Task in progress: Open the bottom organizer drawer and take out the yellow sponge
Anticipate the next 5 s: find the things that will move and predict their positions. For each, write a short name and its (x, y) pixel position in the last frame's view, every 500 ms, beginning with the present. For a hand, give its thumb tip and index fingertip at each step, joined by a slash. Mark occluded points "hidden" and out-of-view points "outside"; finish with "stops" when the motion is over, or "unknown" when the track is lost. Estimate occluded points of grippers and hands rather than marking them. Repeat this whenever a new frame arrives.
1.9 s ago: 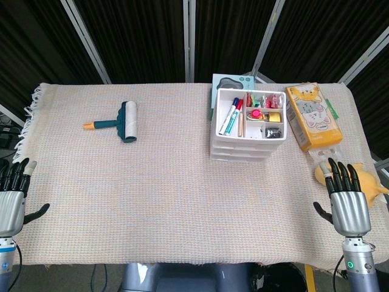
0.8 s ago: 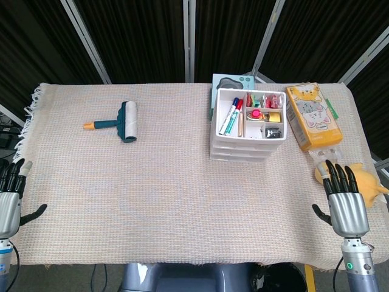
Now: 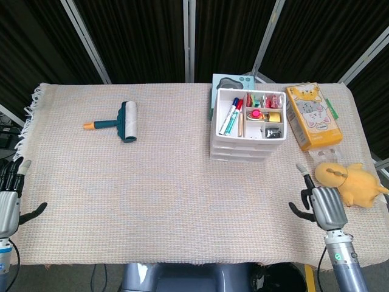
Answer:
clear plastic drawer: (239, 148) (239, 148) (239, 148) (239, 148) (239, 148) (239, 148) (239, 148) (238, 149) (240, 153) (241, 158) (241, 158)
right robot hand: (290, 203)/(298, 164) (253, 194)/(261, 163) (240, 182)/(246, 165) (230, 178)/(232, 167) (230, 173)/(231, 164) (232, 169)/(232, 162) (233, 165)/(234, 161) (233, 164)/(234, 161) (236, 169)/(235, 165) (235, 176)/(233, 172) (233, 184)/(233, 176)

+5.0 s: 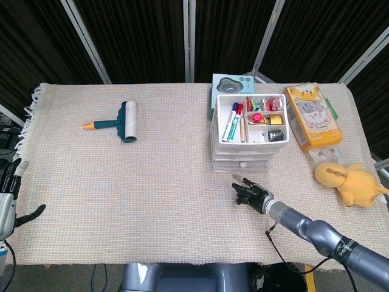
clear plastic drawer: (241, 158) (241, 158) (241, 158) (241, 158) (241, 158) (241, 160) (241, 164) (242, 170) (242, 175) (242, 179) (242, 180)
right robot hand: (233, 184)/(233, 176) (235, 195)/(238, 179) (250, 190)/(257, 164) (244, 190)/(251, 166) (239, 186)/(244, 166) (235, 185)/(241, 167) (235, 187)/(241, 171) (237, 195)/(242, 178) (238, 202)/(243, 185) (238, 207)/(243, 190) (235, 213)/(240, 192)

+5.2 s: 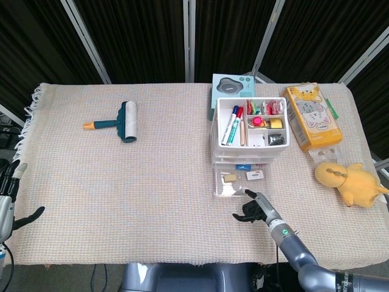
left robot hand: (44, 207)/(26, 164) (41, 207)/(22, 163) (40, 206)/(18, 162) (40, 206)/(18, 162) (41, 207)/(20, 163) (41, 206)/(21, 163) stops
right robot hand: (233, 215)/(239, 192) (236, 203)/(243, 175) (240, 187)/(245, 163) (236, 187)/(239, 166) (234, 188)/(231, 168) (234, 190)/(230, 169) (233, 189)/(228, 169) (228, 188)/(224, 169) (230, 186)/(226, 169) (232, 186)/(228, 171) (232, 185)/(228, 172)

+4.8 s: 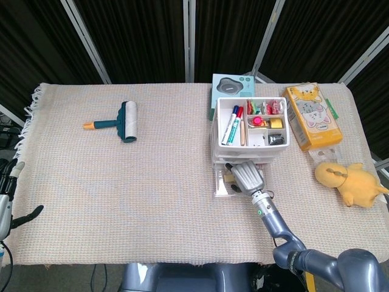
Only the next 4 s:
small yellow sponge: (230, 178) (230, 178) (231, 180) (231, 181) (237, 176) (269, 165) (297, 165) (305, 170) (305, 169)
right robot hand: (232, 186)/(228, 171) (232, 184)/(228, 173) (232, 184)/(229, 175) (233, 185)/(230, 176) (238, 181)/(235, 171) (269, 170)/(269, 160) (297, 171)/(297, 161) (303, 178)/(305, 162) (313, 178)/(322, 141)

